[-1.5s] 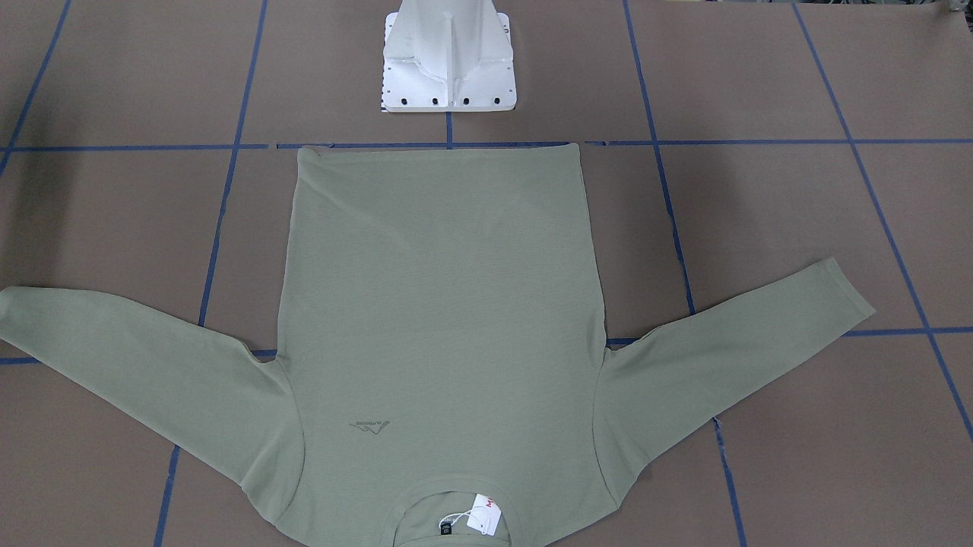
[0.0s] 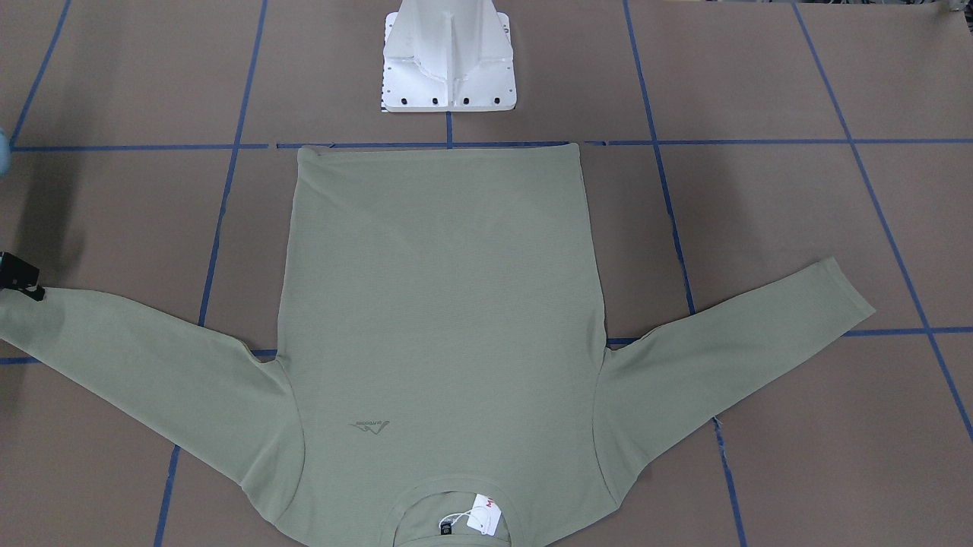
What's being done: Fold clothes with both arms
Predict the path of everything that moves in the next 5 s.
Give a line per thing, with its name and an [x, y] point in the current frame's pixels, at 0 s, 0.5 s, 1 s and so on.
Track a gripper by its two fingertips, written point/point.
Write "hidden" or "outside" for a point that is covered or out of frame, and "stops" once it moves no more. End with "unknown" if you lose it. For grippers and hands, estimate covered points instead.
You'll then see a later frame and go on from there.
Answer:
green long-sleeve shirt: [436, 359] [436, 359] [436, 359] [439, 359] [444, 360] [449, 361] [457, 362] [465, 360] [470, 358] stops
robot's right gripper: [41, 297]/outside [41, 289]/outside [35, 293]/[2, 299] [16, 300]/[14, 301] [32, 316]/[30, 317] [128, 353]/[125, 354] [321, 350]/[319, 351] [534, 293]/[531, 294] [570, 270]/[568, 271] [598, 269]/[591, 272] [636, 251]/[592, 276]

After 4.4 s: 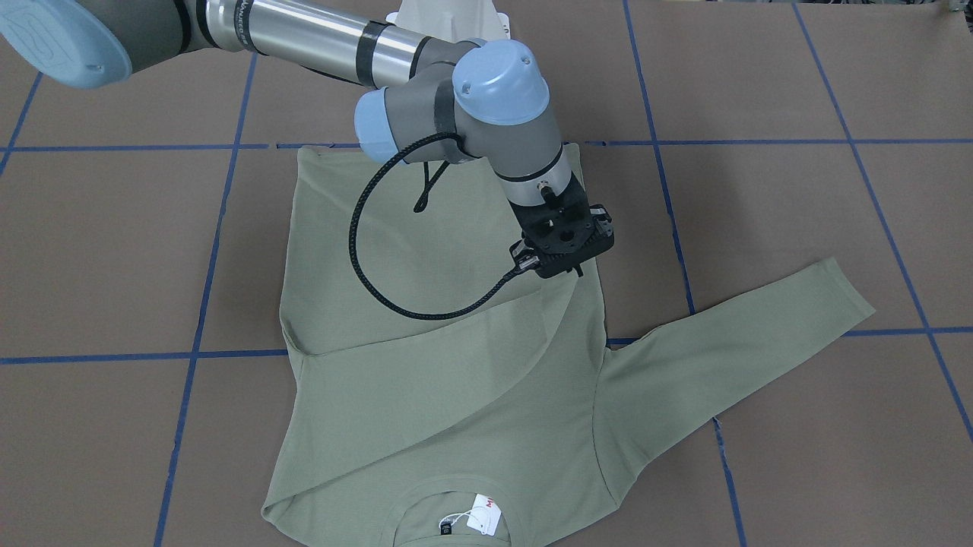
robot's left gripper: outside outside outside outside/[944, 257] [926, 258]/[875, 260] [889, 276]/[843, 281] [883, 288]/[837, 295] [879, 288]/[833, 295] [870, 286]/[826, 294] stops
robot's right gripper: [578, 272]/[576, 273] [636, 252]/[601, 272] [616, 265]/[558, 291] [494, 302]/[426, 315] [290, 295]/[217, 305] [145, 285]/[66, 296] [107, 276]/[29, 287] [106, 273]/[27, 284] stops

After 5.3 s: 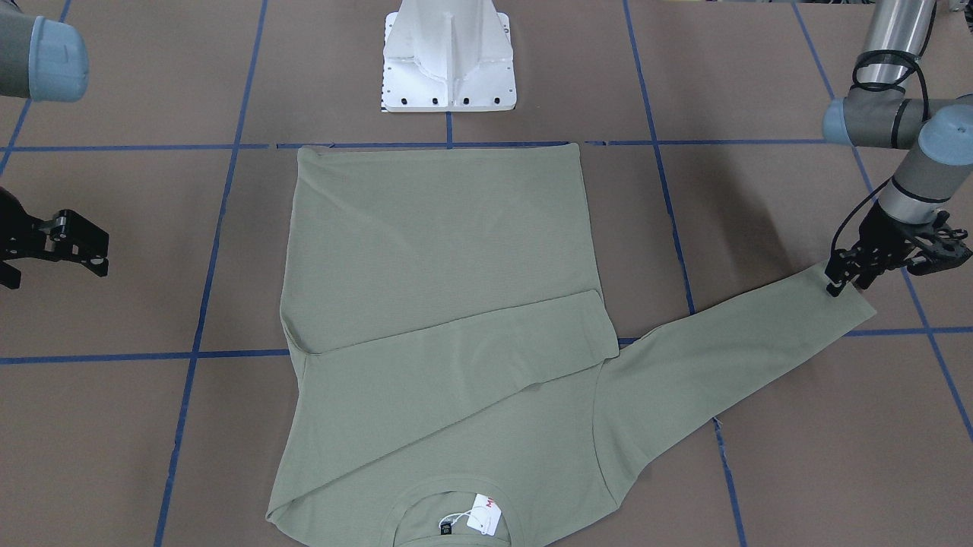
green long-sleeve shirt: [474, 356] [474, 356] [474, 356] [468, 356] [461, 357] [455, 356] [448, 354] stops
robot's left gripper: [860, 287]/[829, 293] [845, 291]/[833, 293] [831, 290]/[829, 290] [786, 299]/[784, 300] [685, 331]/[682, 331] [471, 328]/[468, 329] [358, 278]/[355, 279] [336, 273]/[333, 274] [302, 247]/[258, 248] [340, 265]/[277, 265] [454, 270]/[395, 267]
robot's right gripper: [103, 269]/[23, 281] [100, 270]/[19, 281] [92, 269]/[12, 280] [70, 269]/outside [46, 269]/outside [36, 266]/outside [35, 266]/outside [36, 267]/outside [41, 269]/outside [49, 270]/outside [128, 272]/[64, 278]

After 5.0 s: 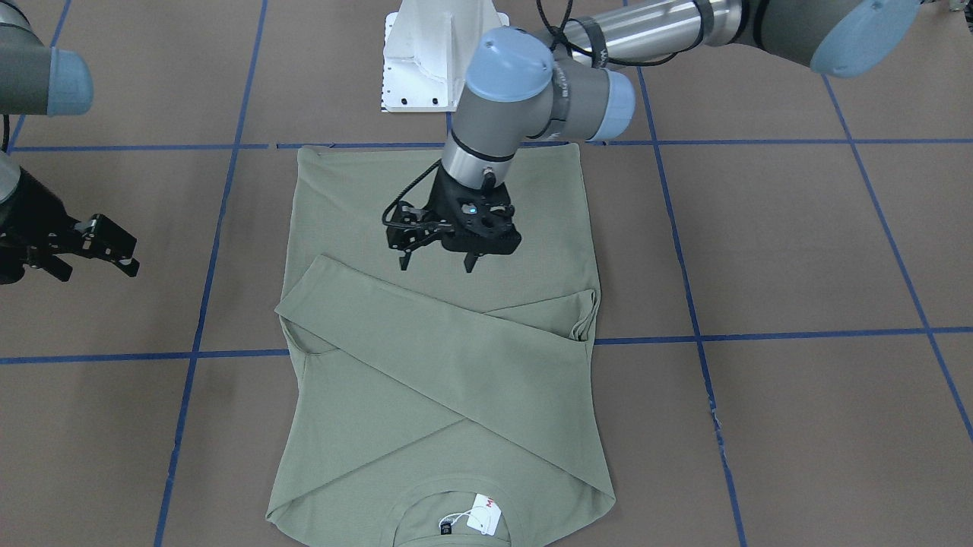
robot's left gripper: [463, 269]/[404, 266] [594, 236]/[537, 229] [655, 201]/[599, 192] [656, 195]/[600, 186] [654, 193]/[598, 183] [654, 191]/[597, 180] [653, 191]/[597, 180] [653, 191]/[597, 181] [628, 182]/[576, 177] [588, 149]/[543, 151] [589, 151]/[549, 155]
robot's right gripper: [134, 271]/[71, 276] [226, 224]/[169, 226] [309, 173]/[259, 174] [328, 163]/[280, 164] [327, 163]/[281, 163] [324, 160]/[292, 160] [320, 159]/[298, 159] [312, 156]/[311, 156] [322, 146]/[320, 146] stops

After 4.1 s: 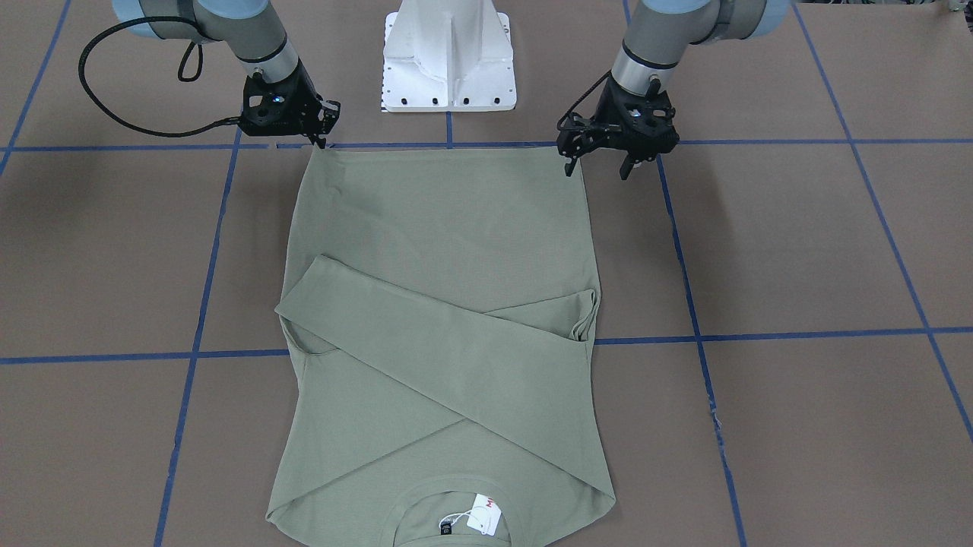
green long-sleeve shirt: [442, 352] [442, 352] [442, 352] [442, 352] [442, 352] [442, 352] [442, 351] [442, 345] [446, 287] [449, 251] [451, 276]
robot's left gripper: [619, 177]/[568, 173] [587, 146]/[542, 148] [589, 151]/[549, 156] [588, 154]/[553, 158] [584, 155]/[558, 159] [579, 157]/[563, 159] [566, 153]/[565, 154] [573, 132]/[571, 132] [582, 75]/[581, 75] [584, 44]/[582, 44] [600, 99]/[598, 99]
robot's right gripper: [322, 146]/[320, 146] [319, 151]/[318, 151] [320, 151]/[318, 151] [317, 153]/[316, 153] [316, 153]/[314, 153] [315, 152]/[314, 152] [314, 150]/[312, 150] [309, 129]/[307, 129] [295, 74]/[293, 74] [289, 49]/[287, 49] [286, 116]/[284, 116]

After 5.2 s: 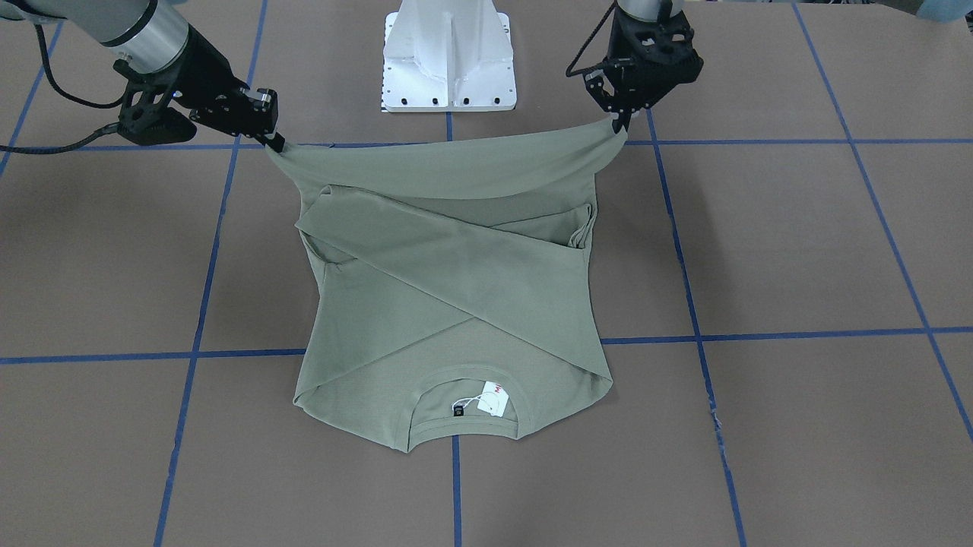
green long-sleeve shirt: [452, 284] [456, 310] [459, 327] [458, 329] [457, 331] [456, 333] [456, 334] [456, 334] [456, 334] [456, 334] [437, 324]
robot's left gripper: [619, 131]/[617, 131] [648, 239]/[646, 239] [664, 321]/[662, 321] [654, 364]/[652, 364] [633, 373]/[631, 374] [623, 370]/[619, 370] [654, 370]/[608, 378] [660, 363]/[603, 372] [657, 361]/[599, 369] stops
robot's right gripper: [281, 147]/[279, 147] [272, 254]/[270, 254] [285, 343]/[282, 342] [282, 378]/[280, 378] [281, 388]/[279, 388] [290, 392]/[274, 388] [309, 384]/[255, 374] [324, 293]/[273, 288] [322, 263]/[274, 258] [326, 260]/[288, 256] [314, 253]/[310, 252]

